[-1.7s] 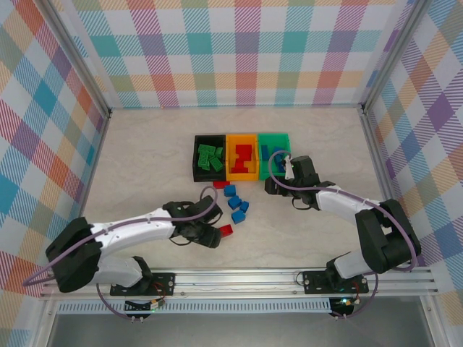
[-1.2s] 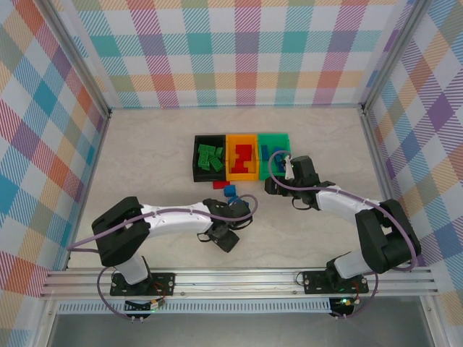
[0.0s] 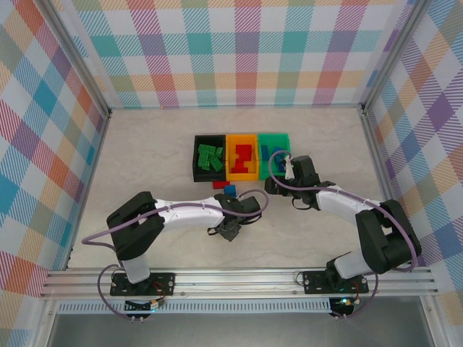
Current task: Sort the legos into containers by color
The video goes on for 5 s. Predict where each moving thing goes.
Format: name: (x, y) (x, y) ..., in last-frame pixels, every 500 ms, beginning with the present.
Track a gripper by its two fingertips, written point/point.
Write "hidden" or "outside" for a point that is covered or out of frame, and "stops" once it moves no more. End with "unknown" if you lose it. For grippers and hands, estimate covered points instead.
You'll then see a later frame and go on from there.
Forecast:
robot's left gripper: (220, 223)/(226, 229) (225, 208)/(229, 210) (243, 152)/(247, 153) (225, 156)/(241, 162) (210, 175)/(225, 178) (210, 181)/(223, 183) (214, 171)/(227, 172) (208, 180)/(228, 184) (213, 183)/(233, 186) (212, 183)/(226, 186) (218, 167)/(232, 168)

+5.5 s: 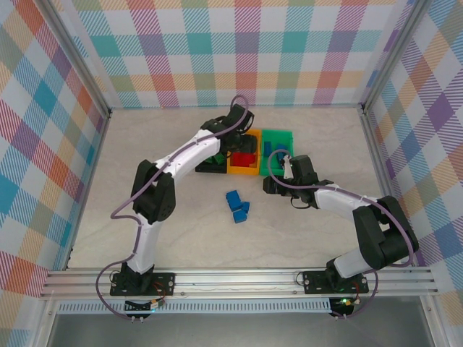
blue lego brick: (232, 196) (232, 196) (232, 196) (232, 196) hidden hidden hidden hidden hidden hidden (271, 161)
blue lego brick: (235, 205) (235, 205) (235, 205) (235, 205) (232, 206) (228, 208) stops
robot's left gripper: (236, 145)/(250, 146) (234, 144)/(254, 146) (219, 166)/(239, 168) (220, 189)/(239, 191) (220, 198)/(237, 200) (224, 195)/(235, 196) (222, 184)/(233, 186) (237, 159)/(248, 160) (262, 145)/(274, 145) (256, 152)/(273, 152) (222, 172)/(240, 173)
robot's right gripper: (265, 184)/(279, 185) (265, 184)/(279, 185) (264, 185)/(278, 186) (263, 185)/(277, 186) (263, 185)/(277, 186) (263, 185)/(276, 186) (263, 185)/(277, 185) (277, 177)/(293, 179) (285, 177)/(301, 182) (278, 178)/(293, 182) (262, 186)/(277, 187)

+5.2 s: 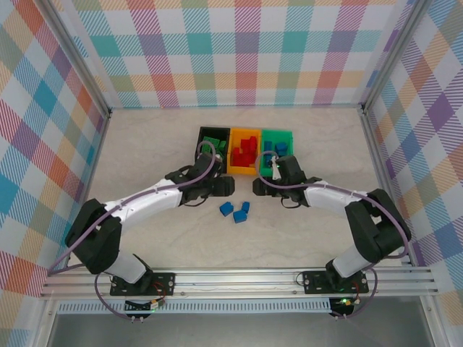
small blue lego brick: (245, 207) hidden hidden hidden hidden hidden (280, 152) stops
robot's left gripper: (212, 185)/(229, 185) (202, 197)/(220, 197) (204, 195)/(221, 195) (204, 198)/(221, 198) (210, 200)/(228, 200) (212, 208)/(231, 209) (212, 208)/(233, 208) (219, 208)/(235, 208) (221, 208)/(234, 208) (223, 195)/(237, 196) (223, 201)/(235, 204)
robot's right gripper: (255, 187)/(270, 187) (246, 207)/(262, 205) (240, 206)/(252, 205) (251, 202)/(256, 202) (278, 162)/(283, 163) (269, 137)/(282, 141) (273, 168)/(286, 172) (274, 176)/(288, 178) stops

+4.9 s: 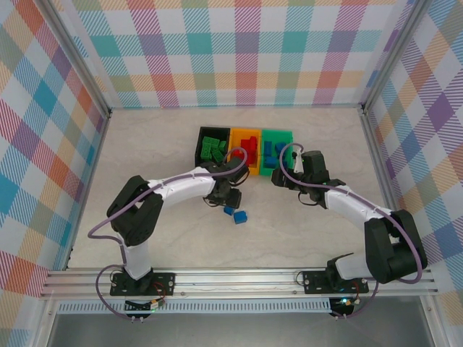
blue lego brick: (229, 209) (231, 209) (229, 207) (232, 202) hidden hidden hidden (282, 144) stops
robot's left gripper: (221, 202)/(233, 204) (222, 201)/(239, 206) (222, 202)/(241, 207) (227, 206)/(233, 207) (249, 173)/(256, 175) (269, 147)/(276, 148) (256, 153)/(272, 153) (216, 166)/(233, 165) (184, 186)/(200, 183) (183, 191)/(199, 187) (181, 191)/(197, 187)
robot's right gripper: (274, 176)/(288, 178) (273, 177)/(287, 179) (272, 178)/(286, 180) (272, 178)/(286, 180) (275, 177)/(290, 179) (282, 176)/(297, 180) (278, 177)/(293, 180) (271, 180)/(286, 182) (248, 199)/(262, 196) (234, 219)/(248, 214) (233, 218)/(241, 215)

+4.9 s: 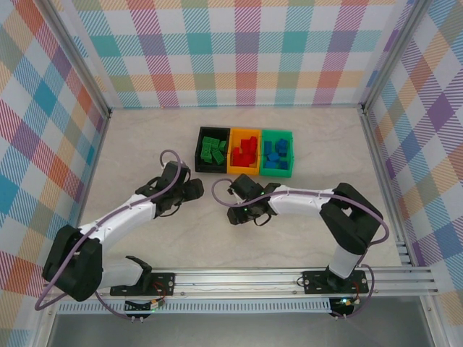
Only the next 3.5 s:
robot's left gripper: (181, 191)/(198, 187) (179, 192)/(195, 188) (173, 197)/(193, 192) (149, 190)/(175, 181) (131, 188)/(156, 178) (144, 176)/(169, 173) (147, 173)/(171, 171) (147, 172)/(172, 171)
robot's right gripper: (232, 219)/(240, 216) (249, 184)/(258, 183) (267, 135)/(280, 137) (279, 144)/(297, 144) (315, 164)/(341, 167) (306, 171)/(329, 171) (304, 169)/(327, 168) (303, 169)/(326, 168)

